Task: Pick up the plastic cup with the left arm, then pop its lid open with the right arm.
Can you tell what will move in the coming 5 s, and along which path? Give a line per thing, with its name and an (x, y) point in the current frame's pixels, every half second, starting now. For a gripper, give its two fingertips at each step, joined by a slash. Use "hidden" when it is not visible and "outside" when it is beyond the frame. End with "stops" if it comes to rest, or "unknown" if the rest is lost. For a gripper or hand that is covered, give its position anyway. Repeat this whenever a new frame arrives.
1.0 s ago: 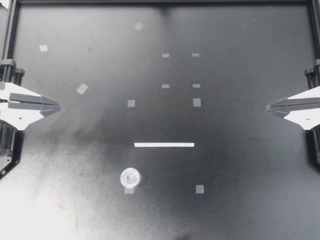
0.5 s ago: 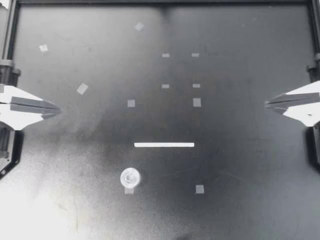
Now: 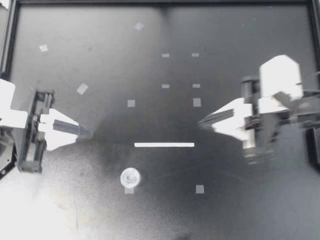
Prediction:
clear round plastic lid: (130, 178) (130, 178) (130, 178) (130, 178) (130, 178) (131, 178) (132, 179) (132, 179) (134, 179) (136, 179) (138, 179)
robot's left gripper: (85, 131)/(85, 131) (107, 155)/(107, 155) (111, 160)/(110, 171) (114, 161)/(112, 181) (117, 165)/(115, 187) (119, 166)/(117, 188) (121, 166)/(119, 188) (122, 166)/(120, 188) (128, 167)/(127, 190) (129, 169)/(129, 190) (131, 174)/(131, 187)
robot's right gripper: (209, 120)/(209, 120) (164, 153)/(164, 153) (152, 159)/(152, 159) (142, 166)/(142, 166) (140, 169)/(140, 169) (138, 170)/(138, 170) (137, 170)/(137, 170) (139, 173)/(139, 173) stops

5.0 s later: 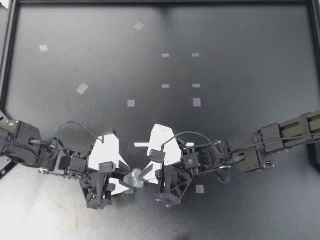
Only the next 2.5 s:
clear plastic cup: (133, 179) (139, 163) (145, 148) (144, 147) (141, 146) (141, 145)
clear round plastic lid: (138, 179) (142, 163) (147, 148) (146, 146) (141, 145) (94, 211)
robot's left gripper: (131, 174)/(131, 187) (136, 174)/(135, 185) (143, 142)/(142, 154) (141, 139)/(141, 152) stops
robot's right gripper: (141, 174)/(141, 174) (151, 175)/(154, 163) (174, 160)/(170, 145) (164, 157)/(162, 143) (164, 161)/(156, 144) (171, 155)/(164, 129)

